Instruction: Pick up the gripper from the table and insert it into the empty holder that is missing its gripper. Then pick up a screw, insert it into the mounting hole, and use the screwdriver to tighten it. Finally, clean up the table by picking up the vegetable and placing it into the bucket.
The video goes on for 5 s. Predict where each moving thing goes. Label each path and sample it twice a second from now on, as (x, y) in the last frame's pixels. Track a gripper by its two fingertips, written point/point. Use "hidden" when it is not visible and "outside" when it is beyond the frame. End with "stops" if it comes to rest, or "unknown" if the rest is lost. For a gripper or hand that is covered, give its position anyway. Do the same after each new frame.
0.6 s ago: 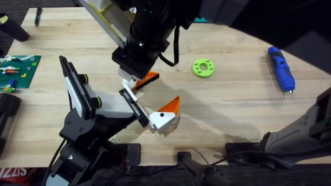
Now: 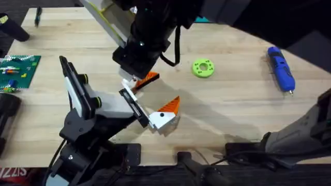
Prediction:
right gripper: (136, 78)/(134, 74) (139, 74)/(137, 70) (142, 71)/(140, 67) (137, 78)/(134, 74) (137, 79)/(134, 75) (138, 80)/(135, 76) (138, 82)/(135, 79) (138, 83)/(135, 80) (138, 83)/(135, 80) (140, 78)/(137, 72) (145, 70)/(141, 60)

